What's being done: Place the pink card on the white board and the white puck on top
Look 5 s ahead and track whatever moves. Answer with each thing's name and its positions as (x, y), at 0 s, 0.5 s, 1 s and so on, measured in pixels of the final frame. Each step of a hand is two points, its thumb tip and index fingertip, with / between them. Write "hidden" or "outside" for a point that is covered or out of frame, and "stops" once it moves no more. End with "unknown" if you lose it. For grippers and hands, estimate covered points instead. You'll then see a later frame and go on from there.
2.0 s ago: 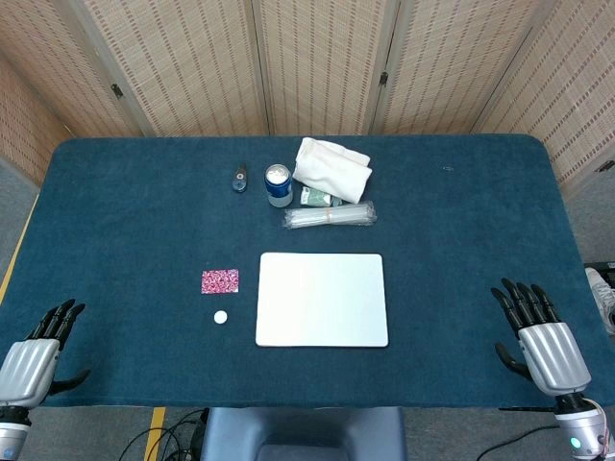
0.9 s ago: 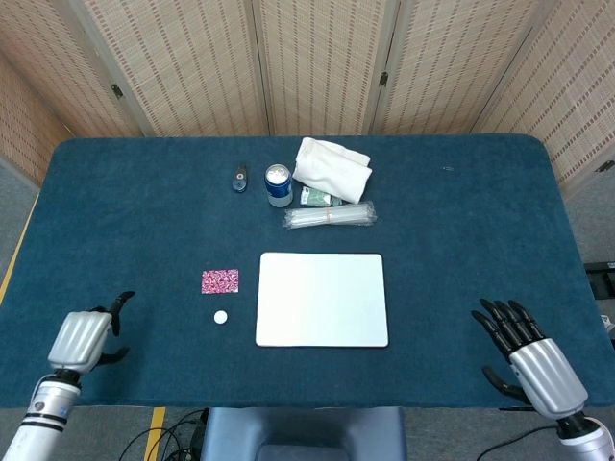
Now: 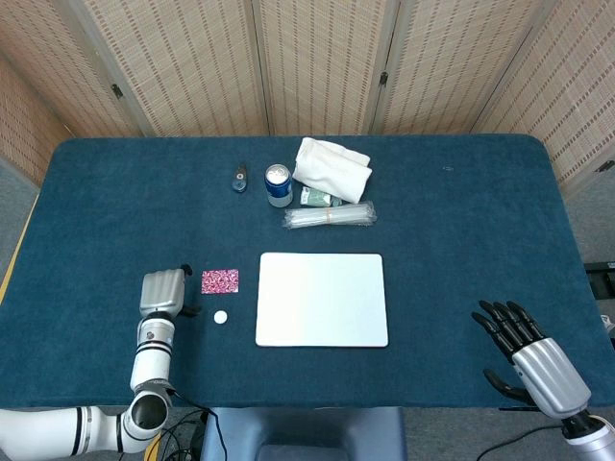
pink patterned card: (220, 281) (220, 281) (220, 281) (220, 281) (220, 282) (220, 283) (220, 285) (230, 284) (262, 286) (297, 297) (305, 299)
left robot hand: (200, 308)/(191, 272) (203, 306)/(199, 264) (213, 299)/(212, 263) (213, 296)/(212, 264) (212, 294)/(212, 266) (212, 293)/(212, 268) (213, 296)/(212, 270) (222, 294)/(222, 268) (255, 298)/(255, 272) (292, 307)/(294, 281) (288, 314)/(289, 285)
right robot hand: (484, 370)/(472, 313) (486, 375)/(473, 318) (493, 372)/(480, 314) (494, 369)/(482, 312) (493, 369)/(481, 312) (492, 368)/(481, 311) (492, 369)/(481, 312) (493, 369)/(483, 312) (499, 371)/(491, 312) (507, 376)/(498, 317) (502, 378)/(491, 320)

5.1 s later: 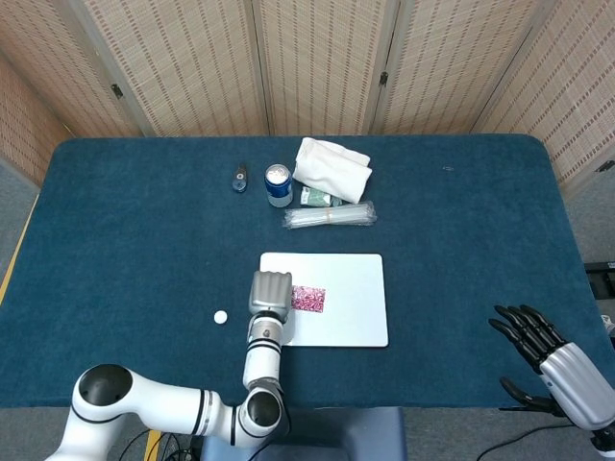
small white puck: (220, 317) hidden hidden (220, 317) (220, 317) (221, 317) (225, 316) (246, 309) (284, 302) (304, 300) (311, 297)
left robot hand: (285, 315)/(286, 286) (240, 331)/(238, 298) (225, 333)/(224, 299) (218, 330)/(218, 298) (218, 329)/(217, 303) (220, 327)/(219, 307) (224, 325)/(224, 306) (244, 319)/(245, 299) (282, 312)/(284, 291) (301, 309)/(305, 289) (308, 305)/(313, 286)
right robot hand: (501, 378)/(489, 321) (497, 387)/(483, 331) (496, 387)/(483, 331) (496, 383)/(483, 327) (496, 381)/(484, 326) (496, 379)/(485, 323) (495, 378)/(485, 322) (496, 376)/(485, 319) (500, 369)/(491, 312) (504, 366)/(497, 309) (506, 366)/(500, 307)

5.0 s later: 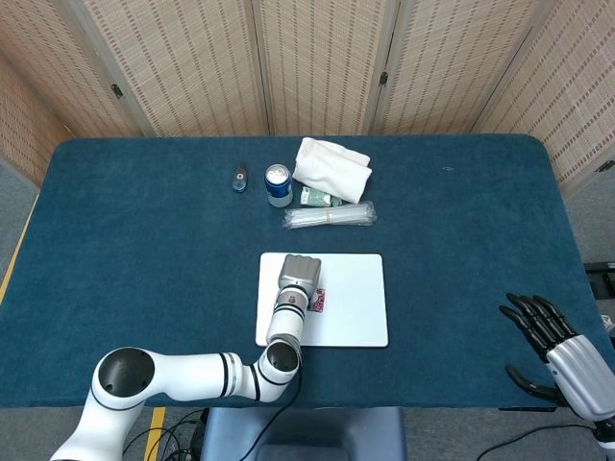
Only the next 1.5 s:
left robot hand: (308, 305)/(313, 286) (304, 308)/(311, 282) (302, 326)/(315, 277) (200, 316)/(208, 250)
right robot hand: (506, 366)/(500, 307) (506, 365)/(498, 307) (504, 367)/(495, 309) (499, 352)/(492, 295)

